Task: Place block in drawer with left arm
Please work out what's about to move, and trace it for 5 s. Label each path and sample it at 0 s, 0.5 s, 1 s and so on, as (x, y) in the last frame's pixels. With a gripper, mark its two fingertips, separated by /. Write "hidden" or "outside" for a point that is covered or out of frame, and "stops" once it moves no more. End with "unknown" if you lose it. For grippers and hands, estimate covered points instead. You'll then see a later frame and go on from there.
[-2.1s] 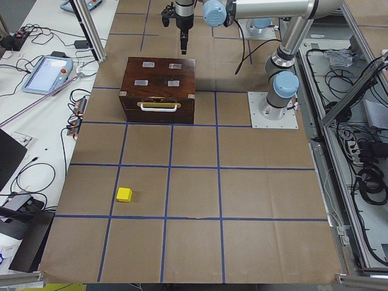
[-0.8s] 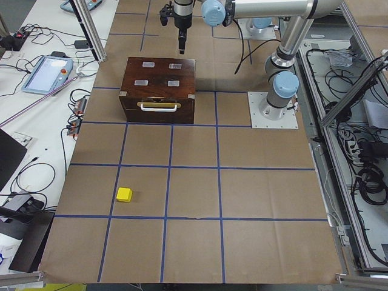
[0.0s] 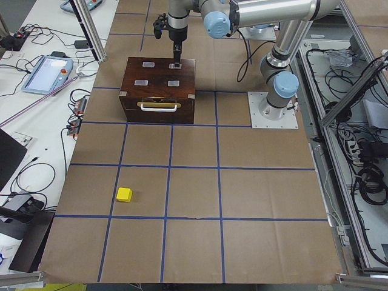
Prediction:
robot's left gripper: (177, 67)/(178, 54) (174, 82)/(175, 67) (171, 99)/(172, 82) (165, 112)/(166, 94) (163, 116)/(164, 97) (163, 118)/(164, 100) (162, 122)/(163, 104) (161, 124)/(162, 106) (159, 127)/(160, 109) (158, 128)/(159, 110) (158, 131)/(159, 113)

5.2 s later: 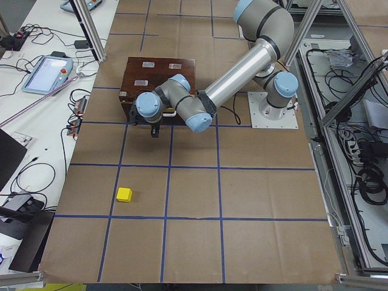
wooden drawer with white handle: (158, 104) (158, 108) (157, 110) (157, 113) (157, 115) stops
robot's left gripper: (157, 132)/(159, 114) (157, 137)/(159, 119) (155, 142)/(156, 124) (155, 146)/(157, 127) (155, 150)/(157, 132) (156, 154)/(158, 136) (155, 156)/(157, 137) (149, 157)/(153, 137) (143, 160)/(146, 141) (129, 176)/(134, 156) (123, 193)/(128, 172)

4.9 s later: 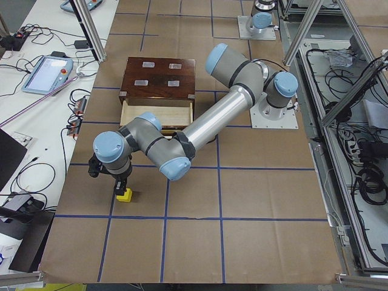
yellow block: (124, 195) (124, 195) (124, 195) (124, 195) (124, 195) (124, 195) (127, 188) (129, 180) (139, 163) (156, 135) (163, 118)
robot's left gripper: (125, 190)/(129, 169) (119, 200)/(124, 179) (122, 203)/(126, 183) (124, 204)/(128, 184) (125, 205)/(129, 186) (124, 201)/(127, 189) (120, 196)/(123, 184) (124, 191)/(127, 178) (140, 171)/(142, 158) (159, 141)/(160, 129) (166, 119)/(167, 109)

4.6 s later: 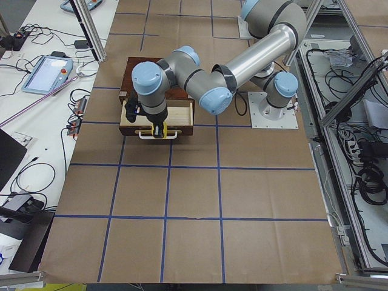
yellow block: (159, 130) (164, 115) (169, 101) (168, 104) (170, 108) (171, 114) stops
robot's left gripper: (162, 136)/(162, 124) (167, 116)/(168, 106) (171, 105)/(171, 96) (170, 108)/(171, 99) (170, 111)/(170, 102) (168, 114)/(169, 101) (166, 110)/(166, 94) (168, 100)/(168, 84) (173, 79)/(171, 64) (176, 59)/(173, 45) (181, 51)/(180, 38)

